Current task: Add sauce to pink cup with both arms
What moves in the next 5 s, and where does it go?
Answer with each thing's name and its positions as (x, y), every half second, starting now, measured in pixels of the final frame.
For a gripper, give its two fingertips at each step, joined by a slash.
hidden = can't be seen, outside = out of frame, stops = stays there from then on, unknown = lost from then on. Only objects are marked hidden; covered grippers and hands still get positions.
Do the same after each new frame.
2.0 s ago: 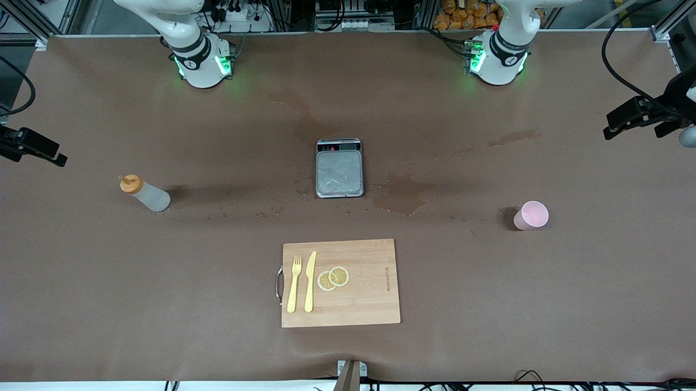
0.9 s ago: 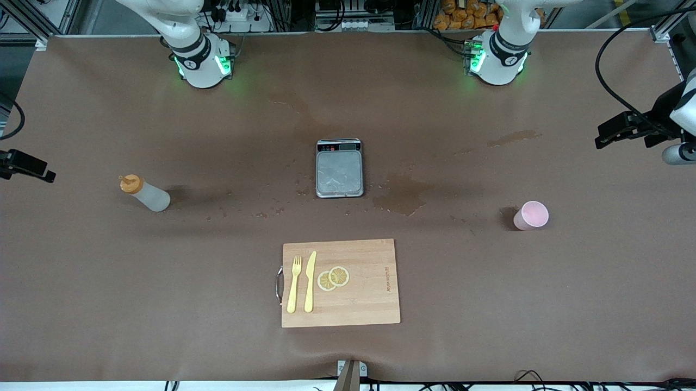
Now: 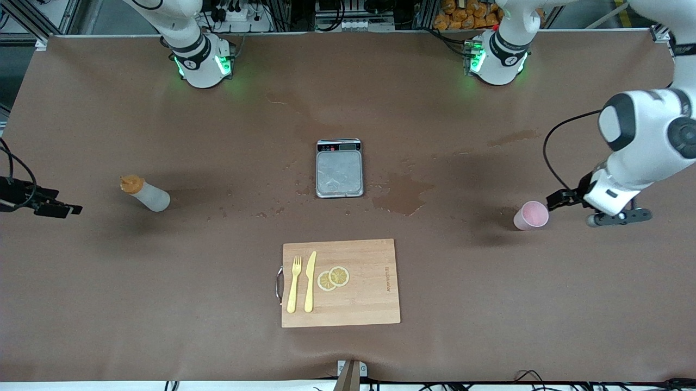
pink cup: (532, 215) (532, 215) (532, 215) (532, 218) (510, 218) (445, 200) (401, 185) (373, 175) (352, 166) (338, 166) (338, 167)
sauce bottle with orange cap: (146, 193) (146, 193) (146, 193) (146, 193) (146, 193) (146, 193) (146, 193) (147, 193) (150, 199) (160, 203) (172, 201)
robot's left gripper: (553, 207)/(585, 204) (538, 214)/(566, 210) (540, 214)/(555, 212) (547, 216)/(548, 216) (527, 218)/(528, 218) (460, 201)/(461, 201) (414, 185)/(415, 185) (380, 171)/(381, 171) (363, 161)/(364, 161) (350, 163)/(350, 163) (348, 164)/(351, 164)
robot's right gripper: (58, 195)/(80, 209) (94, 195)/(106, 216) (117, 192)/(124, 216) (135, 186)/(141, 210) (142, 183)/(148, 207) (147, 182)/(154, 205) (152, 182)/(159, 203) (155, 186)/(159, 199) (155, 192)/(160, 205) (165, 195)/(172, 208) (177, 192)/(185, 206)

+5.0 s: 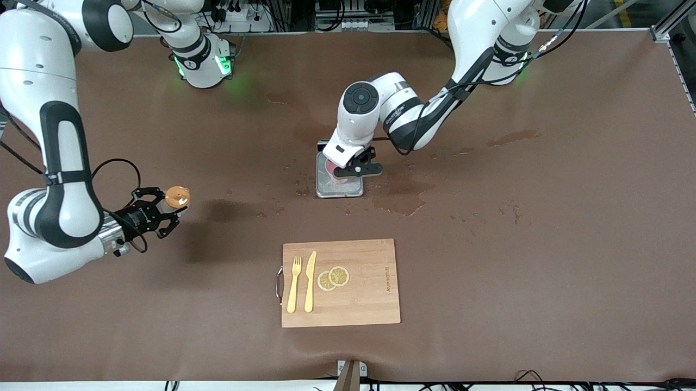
sauce bottle with orange cap: (173, 201) (200, 199) (242, 189) (267, 180) (285, 174) (290, 172) (293, 169) (295, 167) (294, 167) (286, 173) (266, 173)
robot's left gripper: (347, 165)/(352, 164) (342, 174)/(370, 170) (459, 200)/(498, 194) (559, 193)/(602, 188) (586, 159)/(633, 152) (602, 138)/(652, 132) (595, 134)/(643, 128) (592, 134)/(639, 128) (591, 135)/(638, 130) (589, 136)/(636, 131) (578, 141)/(625, 137)
robot's right gripper: (178, 192)/(186, 206) (202, 186)/(210, 201) (239, 177)/(245, 192) (255, 170)/(259, 184) (272, 161)/(274, 176) (271, 162)/(272, 176) (269, 160)/(270, 173) (267, 156)/(268, 169) (265, 155)/(266, 168) (266, 158)/(267, 173) (252, 163)/(258, 179)

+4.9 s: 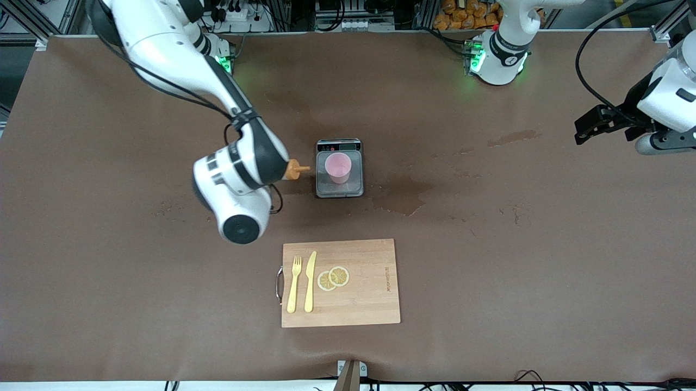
sauce bottle with orange cap: (276, 172) (232, 177) (172, 181) (144, 185) (146, 191) (149, 195) stops
robot's right gripper: (259, 161)/(264, 176) (231, 166)/(240, 182) (164, 174)/(177, 190) (143, 178)/(155, 192) (150, 184)/(161, 197) (152, 185)/(163, 199) (148, 185)/(161, 203) (119, 185)/(134, 206) (103, 186)/(120, 206) (109, 173)/(139, 189) (90, 172)/(123, 185)

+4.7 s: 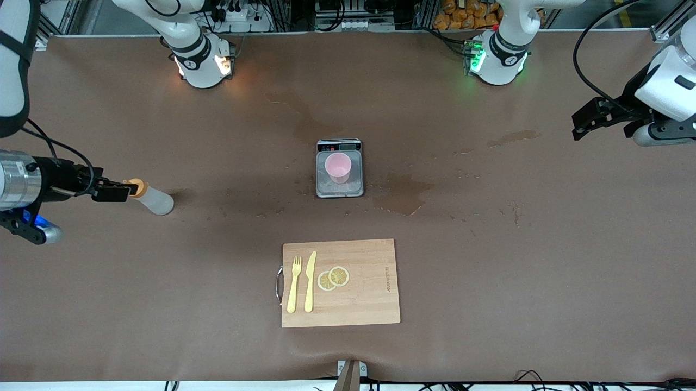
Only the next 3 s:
robot's right gripper: (104, 173)/(136, 188) (70, 168)/(103, 178) (58, 148)/(93, 154) (54, 152)/(96, 157) (37, 155)/(81, 161) stops

